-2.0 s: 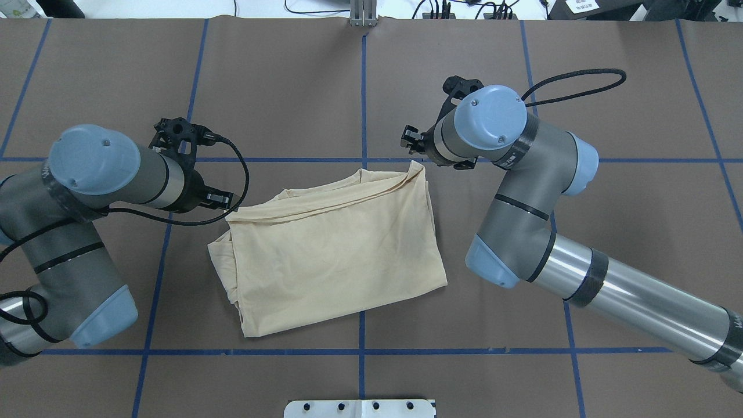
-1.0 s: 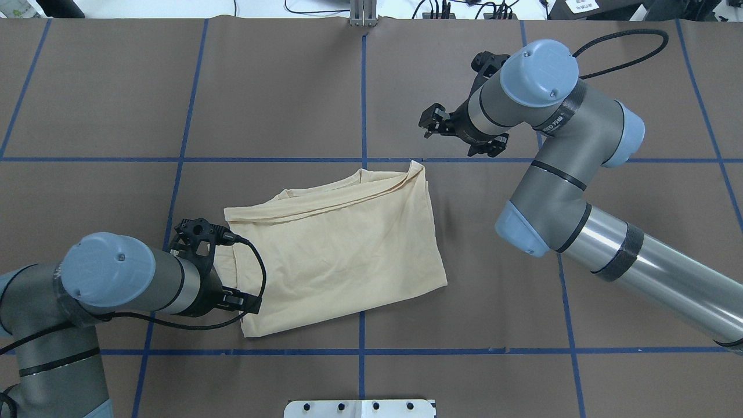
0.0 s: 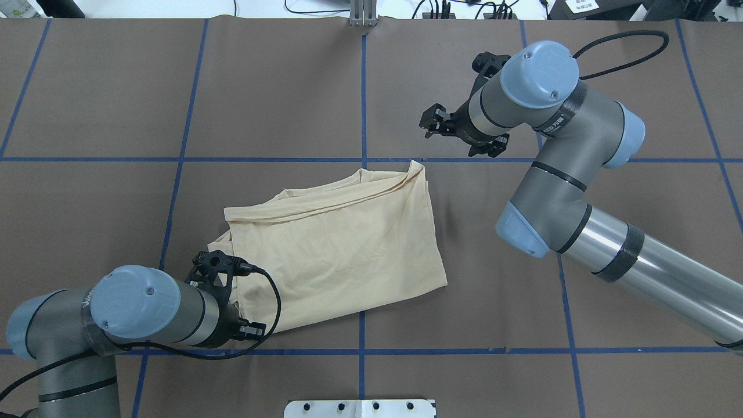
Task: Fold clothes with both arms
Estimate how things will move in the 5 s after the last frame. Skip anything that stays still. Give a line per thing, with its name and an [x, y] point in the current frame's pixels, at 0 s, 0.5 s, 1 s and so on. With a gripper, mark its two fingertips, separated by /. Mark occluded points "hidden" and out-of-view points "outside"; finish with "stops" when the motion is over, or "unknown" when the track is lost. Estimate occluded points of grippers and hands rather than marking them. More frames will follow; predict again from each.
cream shirt: [333, 250] [333, 250] [333, 250] [333, 248] [330, 240] [311, 218] [287, 188] [268, 160] stops
robot's left gripper: [240, 330]/[259, 334] [239, 330]/[258, 334] [243, 330]/[259, 333] [251, 328]/[251, 328] [237, 295]/[237, 295] [199, 202]/[199, 203] [216, 93]/[216, 93] [189, 50]/[200, 57] [164, 50]/[196, 73] [167, 58]/[200, 79] [168, 59]/[201, 79]
robot's right gripper: [428, 135]/[468, 151] [428, 134]/[468, 151] [428, 134]/[467, 151] [428, 134]/[467, 151] [428, 134]/[468, 150] [427, 134]/[467, 150] [427, 133]/[466, 150] [423, 133]/[463, 150] [370, 131]/[410, 149] [320, 151]/[352, 167] [329, 175]/[338, 180]

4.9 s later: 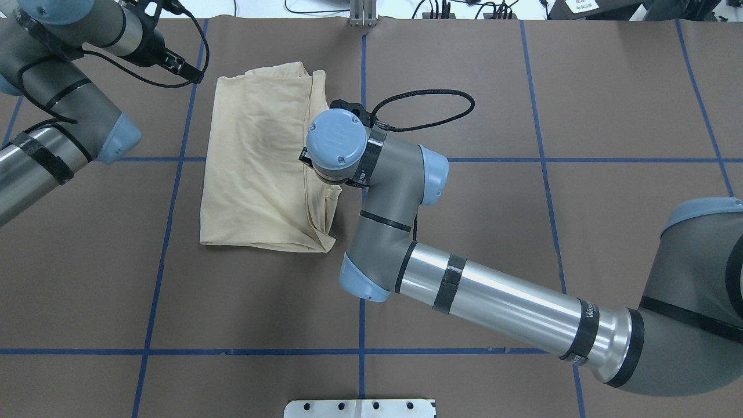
cream shirt: [268, 160] [268, 160] [268, 160] [268, 160] [268, 160] [276, 163] [303, 177] [328, 196] stops
robot's right gripper: [328, 173]/[338, 177] [330, 184]/[339, 188] [330, 186]/[342, 190] [331, 187]/[343, 192] [333, 189]/[345, 194] [337, 190]/[338, 190] [381, 202]/[381, 203] [403, 233]/[403, 233] [396, 224]/[415, 230] [359, 201]/[401, 212] [350, 203]/[391, 208]

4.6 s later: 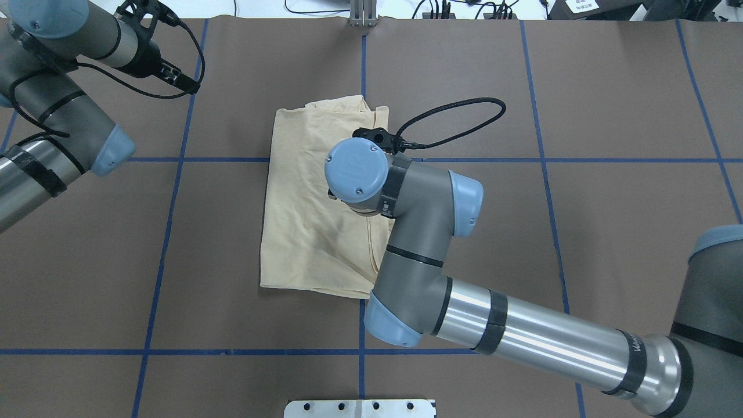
robot's left gripper: [165, 68]/[197, 89] [165, 68]/[197, 89] [165, 68]/[198, 89] [166, 67]/[199, 89] [167, 66]/[200, 88] [167, 66]/[200, 88] [167, 66]/[199, 88] [166, 67]/[198, 89] [180, 108]/[215, 121] [237, 200]/[274, 203] [262, 254]/[298, 253]
robot's right gripper: [352, 200]/[394, 210] [353, 206]/[394, 209] [361, 210]/[402, 208] [365, 211]/[405, 209] [368, 212]/[408, 209] [382, 211]/[421, 205] [434, 221]/[475, 213] [438, 212]/[483, 205] [416, 200]/[460, 205] [425, 201]/[467, 209] [426, 201]/[468, 210]

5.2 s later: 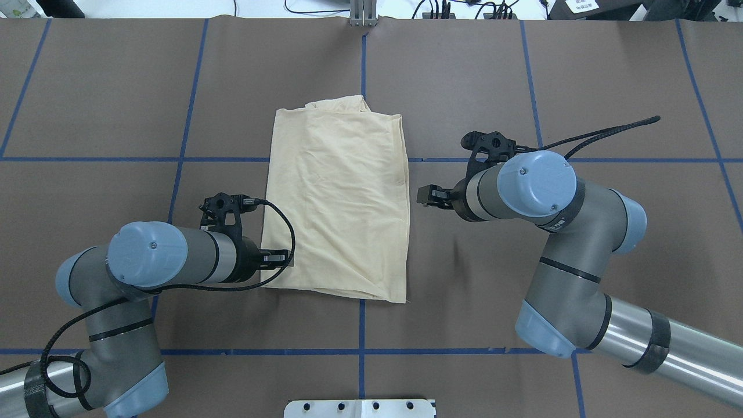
robot's left gripper: [269, 261]/[294, 260] [264, 268]/[288, 267] [256, 273]/[280, 272] [258, 280]/[282, 279] [263, 285]/[284, 285] [264, 286]/[283, 286] [262, 286]/[282, 286] [261, 285]/[281, 285] [264, 285]/[279, 285] [271, 285]/[272, 285] [272, 285]/[273, 285]
robot's right gripper: [426, 202]/[468, 210] [426, 202]/[468, 210] [426, 201]/[468, 210] [426, 202]/[467, 210] [426, 202]/[467, 211] [425, 202]/[467, 211] [425, 203]/[466, 212] [424, 204]/[466, 212] [423, 204]/[465, 212] [413, 211]/[454, 224] [380, 231]/[415, 257]

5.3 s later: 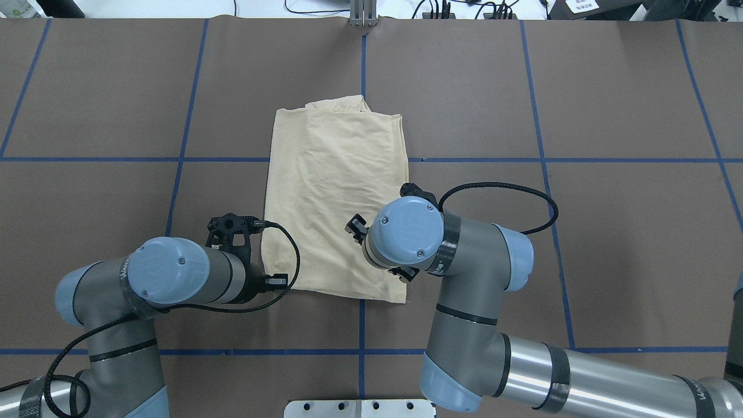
cream shirt: [337, 201] [337, 201] [337, 201] [337, 201] [337, 201] [338, 203] [341, 208] [344, 213] [352, 231] [368, 273] [371, 256]
robot's left gripper: [273, 285]/[274, 285] [274, 285]/[274, 285] [274, 285]/[275, 285] [274, 285]/[275, 285] [274, 285]/[275, 285] [274, 285]/[275, 285] [274, 285]/[275, 285] [286, 288]/[286, 288] [304, 315]/[305, 315] [309, 342]/[310, 342] [308, 260]/[309, 260]
robot's right gripper: [361, 240]/[392, 267] [362, 257]/[390, 282] [364, 263]/[389, 285] [364, 263]/[388, 285] [363, 264]/[383, 283] [364, 270]/[368, 274] [362, 269]/[364, 270] [367, 256]/[369, 257] [390, 287]/[392, 289] [404, 302]/[406, 304] [405, 234]/[406, 235]

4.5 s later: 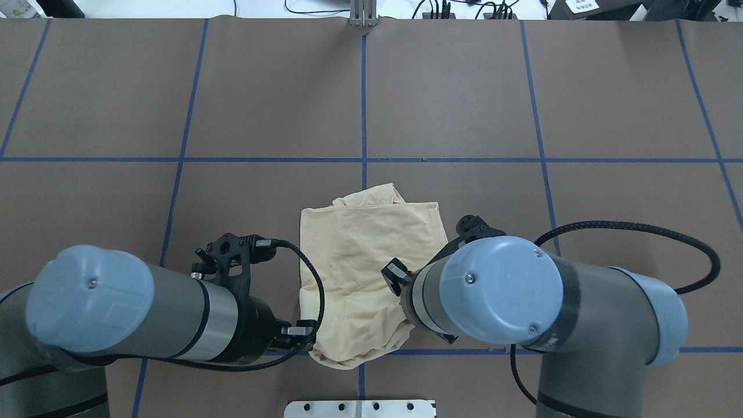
cream shirt: [368, 274] [372, 256] [373, 243] [372, 239] [371, 236] [370, 235] [370, 234] [371, 230] stops
robot's left gripper: [309, 341]/[310, 341] [308, 259]/[309, 259] [304, 214]/[305, 213] [300, 204]/[312, 204] [255, 166]/[297, 176] [245, 159]/[286, 170] stops
robot's right gripper: [404, 301]/[406, 303] [405, 233]/[407, 234] [397, 204]/[398, 205] [394, 177]/[402, 182] [381, 157]/[418, 179] [356, 216]/[399, 227] [362, 217]/[405, 217] [364, 166]/[404, 165] [369, 115]/[410, 116] [359, 146]/[402, 147] [364, 191]/[406, 189]

